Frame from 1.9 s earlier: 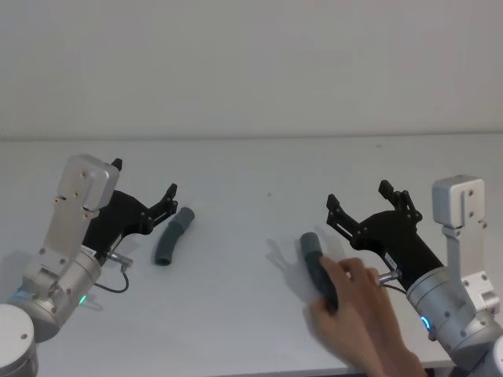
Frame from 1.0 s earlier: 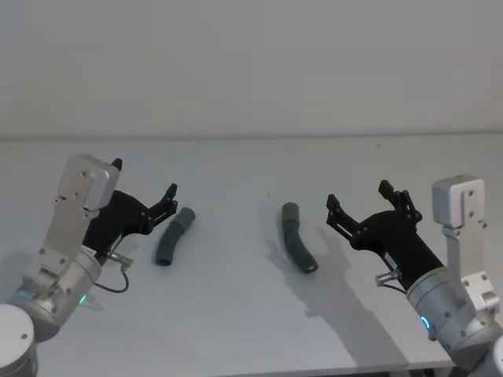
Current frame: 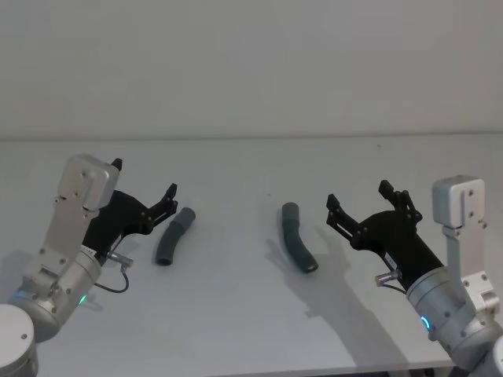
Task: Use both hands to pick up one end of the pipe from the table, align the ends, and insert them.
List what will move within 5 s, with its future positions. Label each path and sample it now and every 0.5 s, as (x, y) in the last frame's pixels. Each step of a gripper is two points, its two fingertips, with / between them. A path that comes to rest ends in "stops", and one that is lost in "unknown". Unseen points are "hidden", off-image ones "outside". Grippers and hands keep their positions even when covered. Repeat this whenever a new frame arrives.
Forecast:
robot's left gripper: (122, 161)/(173, 186) (122, 161)/(173, 186) (122, 161)/(173, 186) (130, 163)/(180, 189) (147, 175)/(193, 203) (145, 192)/(190, 215) (144, 201)/(189, 221) (145, 201)/(189, 220) (148, 209)/(192, 226) (154, 206)/(198, 224) (158, 205)/(201, 222)

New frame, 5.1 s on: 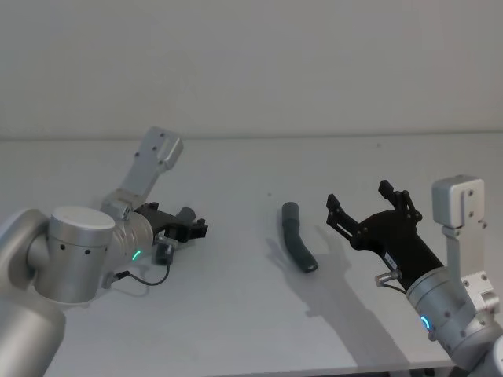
robot's left gripper: (158, 206)/(201, 223) (157, 211)/(200, 228) (159, 214)/(198, 229) (169, 218)/(189, 226) stops
robot's right gripper: (331, 197)/(382, 182) (331, 197)/(382, 182) (331, 197)/(382, 182) (331, 197)/(382, 182) (331, 197)/(382, 182) (331, 197)/(382, 182) (323, 208)/(372, 188) (315, 220)/(362, 199) (304, 220)/(349, 202) (281, 225)/(325, 205) (268, 233)/(310, 211)

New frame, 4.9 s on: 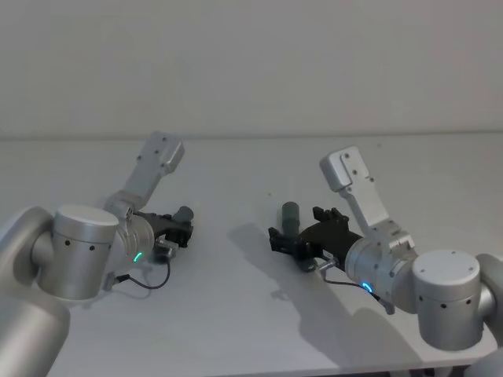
grey hose with white connector: (174, 230) (174, 230) (174, 230) (174, 230) (174, 230) (174, 230) (174, 230) (174, 230) (174, 230) (176, 230) (182, 219)
grey hose with open socket: (296, 239) (296, 239) (296, 239) (296, 239) (297, 239) (298, 238) (300, 237) (300, 237) (300, 236) (301, 237) (305, 231)
robot's left gripper: (171, 219)/(186, 225) (171, 219)/(186, 225) (171, 219)/(186, 225) (171, 219)/(186, 225) (171, 219)/(186, 225) (171, 219)/(186, 225) (171, 219)/(186, 225) (171, 219)/(186, 225) (171, 219)/(186, 225) (172, 219)/(186, 225) (179, 208)/(194, 215)
robot's right gripper: (271, 232)/(313, 210) (259, 236)/(301, 216) (261, 233)/(305, 218) (268, 235)/(312, 221) (273, 238)/(317, 225) (277, 238)/(315, 227) (288, 236)/(306, 231) (292, 235)/(302, 232) (292, 235)/(302, 233) (293, 236)/(303, 233) (297, 230)/(306, 227)

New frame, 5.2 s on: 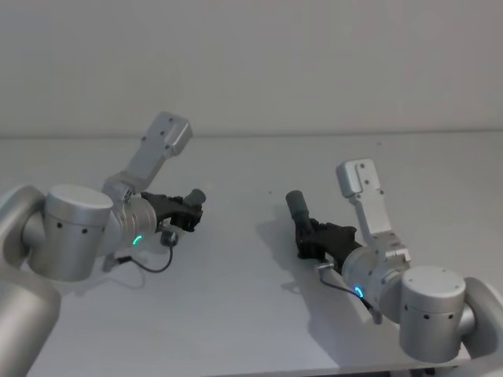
grey hose with white connector: (185, 213) (189, 200) (194, 193) (200, 198) (200, 208) (198, 207) (203, 211) (204, 217) (199, 221) (199, 229) (200, 235)
grey hose with open socket: (308, 227) (310, 219) (308, 225) (313, 232) (318, 233) (317, 242) (315, 238) (314, 238) (316, 245) stops
robot's left gripper: (183, 200)/(197, 207) (189, 187)/(202, 195) (196, 181)/(207, 190) (206, 188)/(214, 199) (207, 197)/(213, 211) (207, 195)/(212, 208) (215, 200)/(219, 213) (214, 210)/(217, 225) (208, 210)/(210, 224) (210, 221)/(212, 236) (211, 226)/(213, 241)
robot's right gripper: (300, 223)/(309, 221) (300, 215)/(308, 212) (298, 224)/(305, 219) (304, 233)/(310, 227) (309, 235)/(316, 227) (308, 244)/(314, 236) (308, 240)/(313, 232) (307, 240)/(312, 232) (310, 249)/(314, 240) stops

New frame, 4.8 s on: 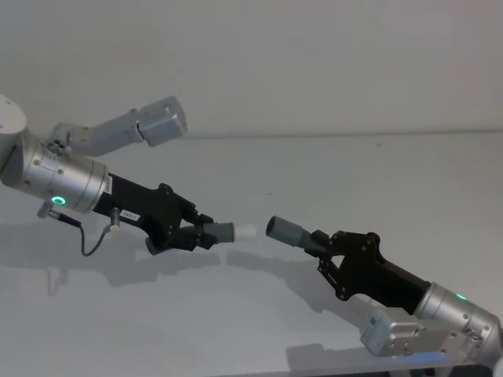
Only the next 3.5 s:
grey hose with white connector: (200, 235) (200, 234) (205, 232) (210, 230) (214, 231) (216, 231) (219, 230) (221, 230)
robot's left gripper: (211, 226)/(213, 240) (210, 225)/(212, 239) (214, 222)/(216, 236) (221, 221)/(223, 235) (224, 222)/(225, 236) (225, 222)/(226, 236) (231, 222)/(231, 236) (235, 222)/(235, 237)
robot's right gripper: (308, 245)/(312, 236) (306, 249)/(309, 241) (304, 251)/(308, 243) (303, 249)/(306, 240) (303, 244)/(307, 236) (303, 244)/(307, 236) (301, 250)/(304, 241) (299, 253)/(301, 244)

